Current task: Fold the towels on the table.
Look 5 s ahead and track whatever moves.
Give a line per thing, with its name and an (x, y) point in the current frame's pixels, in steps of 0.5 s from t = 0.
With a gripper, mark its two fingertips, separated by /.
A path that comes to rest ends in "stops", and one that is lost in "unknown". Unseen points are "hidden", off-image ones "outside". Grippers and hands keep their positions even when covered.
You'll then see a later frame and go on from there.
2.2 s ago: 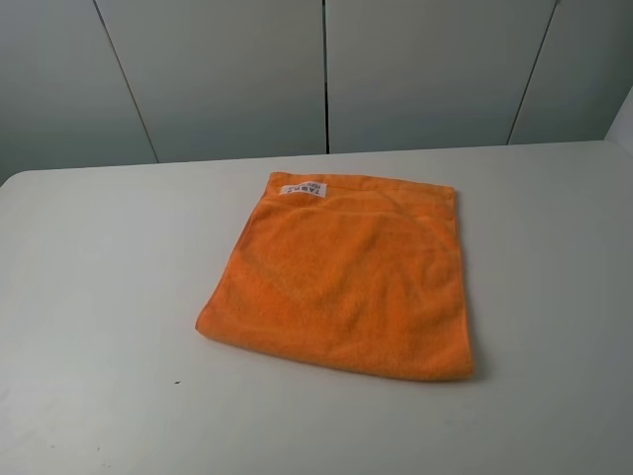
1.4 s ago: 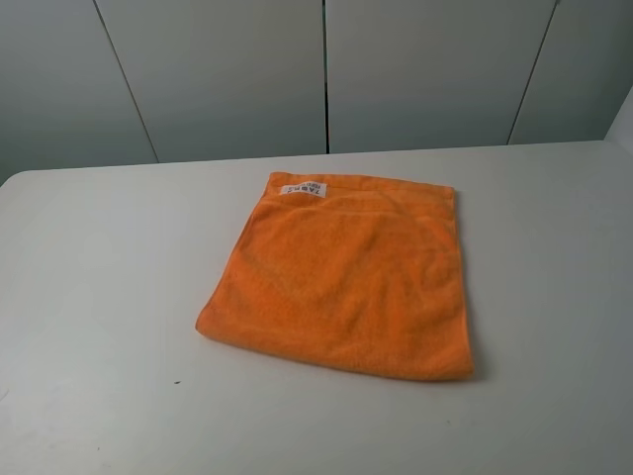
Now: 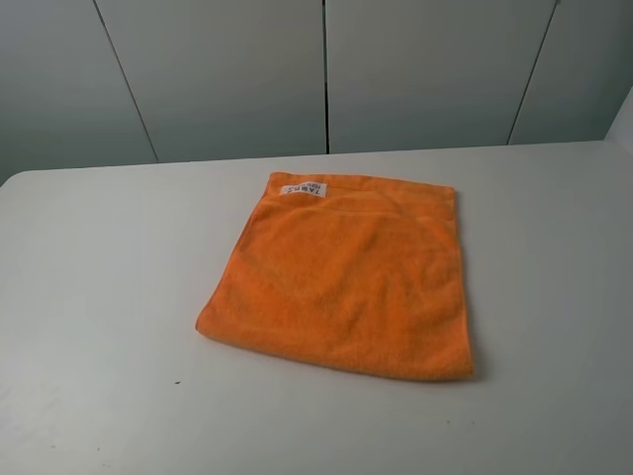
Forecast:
left gripper: outside outside (111, 183)/(139, 237) (151, 223)/(161, 278) (192, 264)/(184, 320) (225, 296)/(203, 353) (228, 301)/(202, 356) (228, 311)/(202, 365) (228, 312)/(205, 366) (230, 310)/(210, 364) (234, 304)/(219, 358)
right gripper: outside outside (631, 245)/(579, 311) (566, 277)/(529, 344) (498, 309)/(479, 378) (444, 334)/(439, 403) (440, 330)/(436, 396) (435, 333)/(434, 399) (433, 338)/(436, 400) (430, 337)/(432, 398) (428, 334)/(430, 396)

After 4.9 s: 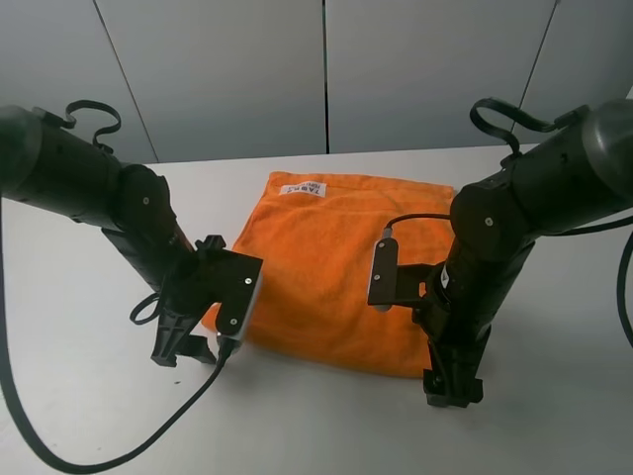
orange towel: (345, 277) (346, 276) (346, 274) (343, 273) (341, 265) (338, 251) (336, 238) (339, 232) (342, 228) (346, 224) (348, 224)
left gripper: (232, 306)/(217, 361) (237, 297)/(227, 348) (233, 311)/(226, 346) (227, 319)/(223, 333) (221, 299)/(220, 306) (216, 268)/(216, 275) (211, 237)/(212, 243) (222, 218)/(222, 225) (235, 201)/(234, 208) (248, 185)/(247, 192) (261, 190)/(260, 197)
right gripper: (428, 334)/(430, 396) (427, 334)/(428, 395) (424, 333)/(424, 393) (418, 336)/(418, 365) (418, 324)/(419, 334) (424, 302)/(425, 312) (430, 281)/(430, 290) (432, 252)/(432, 260) (433, 222)/(434, 230) (433, 193)/(435, 201) (435, 199)/(436, 207)

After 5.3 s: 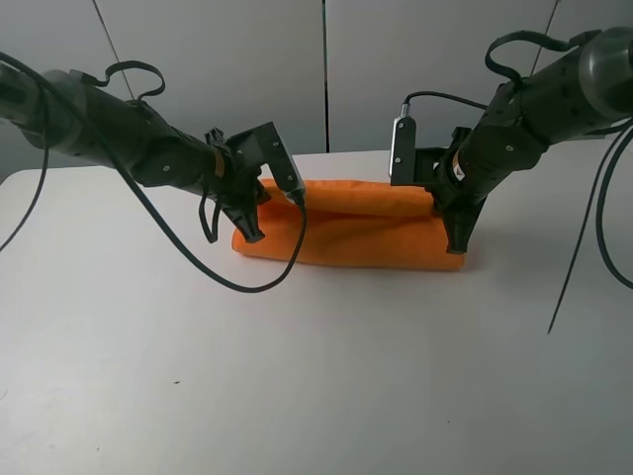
left gripper: (269, 192)/(267, 199) (264, 190)/(259, 195) (259, 187)/(252, 190) (254, 188)/(238, 188) (250, 205)/(204, 196) (252, 226)/(207, 219) (253, 240)/(211, 235) stops
right gripper: (435, 202)/(437, 210) (433, 200)/(439, 207) (432, 198)/(441, 204) (427, 201)/(447, 203) (409, 219)/(471, 207) (421, 212)/(481, 214) (426, 205)/(483, 218) (438, 200)/(483, 222) (428, 208)/(468, 233) (414, 214)/(443, 225) (399, 219)/(417, 218)

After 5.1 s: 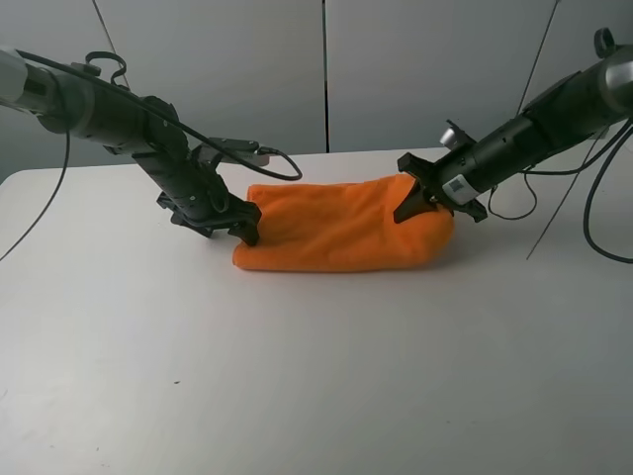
orange towel: (345, 226) (330, 225) (315, 225) (300, 225) (296, 224) (291, 223) (287, 222) stops
left gripper: (252, 244)/(210, 237) (252, 245)/(210, 237) (252, 245)/(210, 237) (251, 245)/(210, 237) (219, 174)/(168, 167) (185, 99)/(125, 95) (151, 24)/(82, 22) (117, 44)/(51, 43) (83, 73)/(21, 73) (26, 114)/(0, 116) outside
right gripper: (396, 221)/(411, 217) (364, 218)/(380, 215) (333, 216)/(349, 213) (302, 214)/(318, 211) (293, 207)/(315, 207) (286, 200)/(314, 202) (279, 193)/(313, 198) (319, 173)/(364, 182) (364, 153)/(420, 165) (435, 139)/(509, 146) outside

